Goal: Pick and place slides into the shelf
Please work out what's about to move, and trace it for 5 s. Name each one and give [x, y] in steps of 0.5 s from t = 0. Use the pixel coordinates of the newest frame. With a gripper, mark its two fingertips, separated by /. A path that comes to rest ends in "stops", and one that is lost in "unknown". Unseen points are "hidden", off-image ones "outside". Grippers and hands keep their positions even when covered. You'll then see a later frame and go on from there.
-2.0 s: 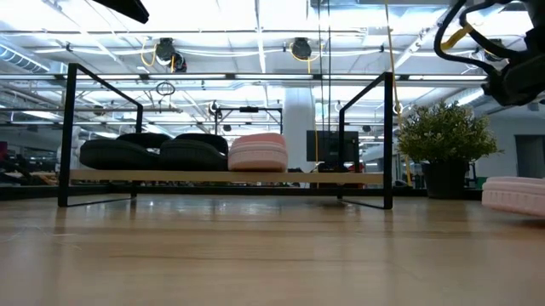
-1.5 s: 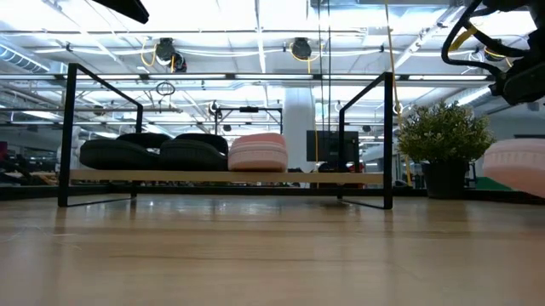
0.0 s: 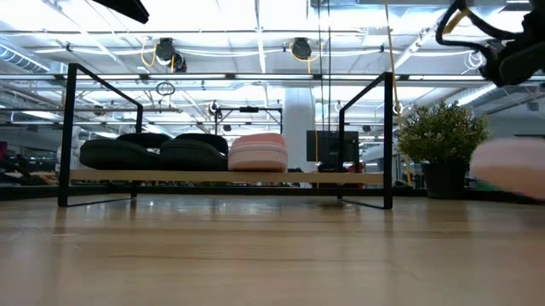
pink slide sandal: [515, 168] [528, 160] [501, 109] [465, 57] [380, 19] [315, 21] [315, 68] [317, 98] [316, 112] [321, 121] [319, 131]
robot's right gripper: outside outside [523, 95]/[523, 95] [504, 18]/[504, 18] outside outside [318, 53]/[318, 53] [320, 82]/[320, 82] [324, 99]/[324, 99] [322, 100]/[322, 100] [328, 112]/[328, 112]

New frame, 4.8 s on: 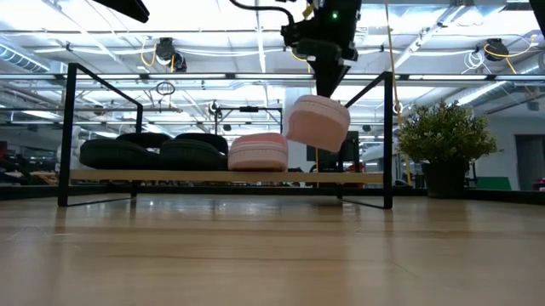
pink slide sandal: [318, 123] [321, 143] [323, 143] [325, 143] [324, 145] [321, 149] [321, 150] [325, 148] [325, 150] stops
robot's right gripper: [322, 102]/[322, 102] [326, 118]/[326, 118] [326, 119]/[326, 119] [327, 120]/[327, 120] [326, 120]/[326, 120] [326, 135]/[326, 135] [325, 132]/[325, 132] [326, 128]/[326, 128] [323, 129]/[324, 129] stops

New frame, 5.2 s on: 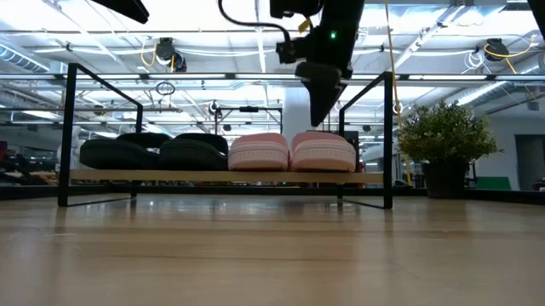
robot's left gripper: [151, 17]/[151, 22] outside outside outside outside outside outside [2, 43]/outside [73, 68]/[8, 37] [115, 98]/[78, 79] [126, 87]/[93, 67]
robot's right gripper: [317, 124]/[321, 120] [285, 20]/[290, 29] outside outside outside outside outside outside outside outside outside

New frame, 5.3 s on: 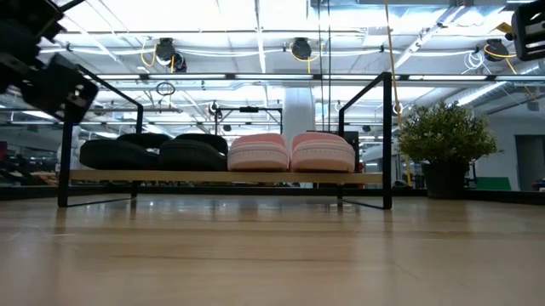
robot's left gripper: [81, 74]/[24, 36] [9, 55]/outside outside outside outside outside outside outside outside outside outside

